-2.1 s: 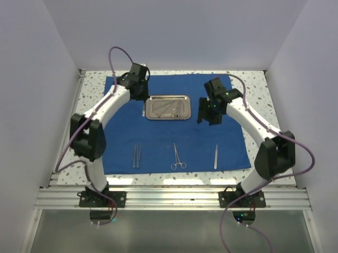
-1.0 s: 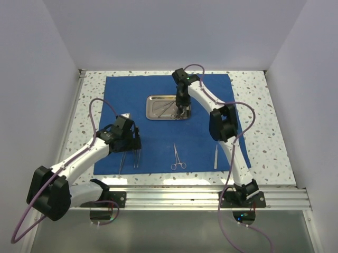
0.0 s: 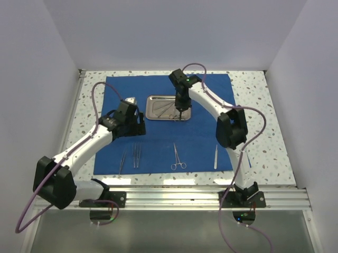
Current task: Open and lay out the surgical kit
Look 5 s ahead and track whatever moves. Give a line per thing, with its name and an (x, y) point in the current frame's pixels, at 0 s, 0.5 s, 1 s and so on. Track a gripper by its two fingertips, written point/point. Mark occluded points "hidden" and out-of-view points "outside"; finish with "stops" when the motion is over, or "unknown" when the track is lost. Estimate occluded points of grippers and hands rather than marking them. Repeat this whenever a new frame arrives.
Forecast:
steel surgical scissors: (178, 112) (178, 137) (177, 157) stops
robot's left gripper: (129, 133)/(144, 131) (144, 108)/(158, 109) (153, 109)/(163, 110) (161, 112)/(168, 113) (163, 114)/(167, 115) (162, 117)/(168, 117) (165, 116)/(166, 116) (165, 116)/(166, 116) (164, 116)/(164, 116) (158, 116)/(168, 117) (158, 118)/(167, 120)
robot's right gripper: (181, 110)/(182, 110) (179, 148)/(180, 148) (180, 141)/(192, 141) (200, 139)/(212, 141) (202, 140)/(214, 142) (203, 139)/(216, 141) (205, 135)/(218, 138) (206, 135)/(218, 137) (206, 135)/(218, 137) (208, 134)/(219, 137) (210, 136)/(222, 138)

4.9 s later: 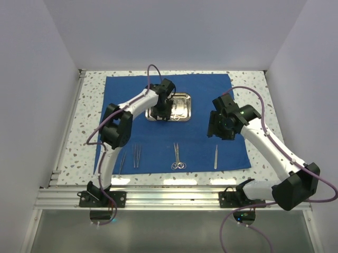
robot's left gripper: (157, 119)/(167, 120) (160, 116)/(168, 118) (156, 111)/(164, 112) (157, 109)/(165, 110) (168, 113)/(169, 113) (172, 112)/(172, 112) (171, 98)/(171, 98) (167, 107)/(177, 107) (163, 111)/(174, 112) (164, 111)/(170, 112) (167, 112)/(167, 112)

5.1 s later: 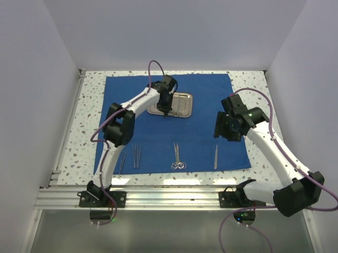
steel scalpel handle: (171, 110) (179, 110) (191, 121) (208, 147) stops
robot's left gripper: (167, 112)/(167, 112) (168, 108)/(168, 108) (201, 131)/(201, 131) (207, 151)/(213, 151) (199, 136)/(210, 135) (170, 101)/(178, 100) (173, 111)/(179, 111) (176, 114)/(180, 114) (176, 114)/(179, 114) (178, 113)/(178, 113) (175, 111)/(175, 111)
robot's right gripper: (216, 137)/(228, 139) (217, 136)/(228, 138) (227, 123)/(244, 128) (234, 125)/(252, 131) (231, 126)/(249, 132) (230, 120)/(248, 126) (230, 122)/(248, 127) (234, 123)/(252, 128) stops

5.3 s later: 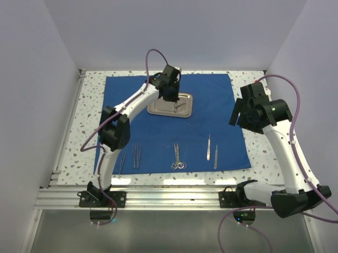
ring-handled steel forceps: (176, 104) hidden (172, 119) (172, 119) (172, 119) (172, 120) (174, 123) (176, 135) (174, 151) (173, 157) (173, 157)
robot's left gripper: (177, 101)/(177, 101) (180, 127)/(180, 127) (167, 119)/(181, 122) (167, 112)/(178, 115) (167, 120)/(176, 122) (171, 120)/(176, 121) (173, 124)/(173, 124) (180, 139)/(180, 139) (168, 149)/(185, 151) (144, 120)/(163, 117) (132, 128)/(151, 126)
robot's right gripper: (235, 124)/(252, 129) (234, 125)/(251, 130) (232, 126)/(249, 132) (233, 127)/(250, 133) (233, 127)/(250, 133) (233, 127)/(250, 133) (232, 127)/(249, 133) (230, 130)/(247, 136) (223, 124)/(238, 129) (184, 96)/(196, 98) (172, 99)/(181, 100)

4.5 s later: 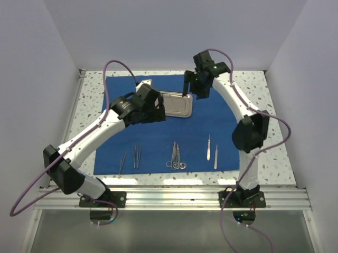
slim steel scalpel handle: (173, 95) (173, 98) (174, 101) (176, 101) (178, 102) (181, 104) (184, 107) (185, 109) (186, 111) stops
robot's left gripper: (144, 120)/(163, 117) (132, 128)/(151, 126) (125, 141)/(144, 140) (118, 143)/(138, 142) (117, 143)/(137, 142) (117, 143)/(137, 142) (118, 143)/(137, 142) (119, 142)/(138, 141) (122, 141)/(140, 140) (126, 140)/(144, 138) (127, 140)/(144, 139)
robot's right gripper: (184, 96)/(196, 98) (172, 99)/(181, 100) (163, 95)/(172, 97) (163, 97)/(174, 97) (177, 100)/(182, 100) (186, 102)/(190, 102) (184, 109)/(186, 110) (184, 110)/(185, 110) (187, 118)/(187, 118) (189, 121)/(195, 121) (184, 119)/(189, 119)

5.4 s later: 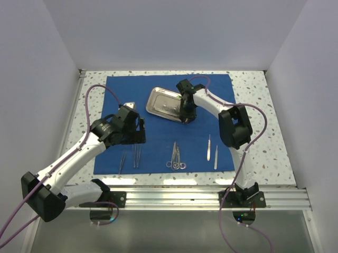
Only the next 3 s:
steel instrument tray: (170, 105) (164, 105) stops
slim steel scalpel handle: (186, 113) (182, 108) (180, 107) (180, 107) (183, 111) (200, 133) (211, 148)
robot's left gripper: (126, 140)/(144, 139) (124, 141)/(143, 140) (124, 140)/(142, 140) (122, 140)/(141, 140) (122, 140)/(141, 139) (128, 137)/(145, 137) (134, 123)/(152, 123)
robot's right gripper: (183, 122)/(188, 122) (180, 117)/(185, 117) (177, 112)/(182, 113) (179, 113)/(180, 113) (181, 112)/(182, 112) (201, 118)/(202, 118) (203, 150)/(220, 151)

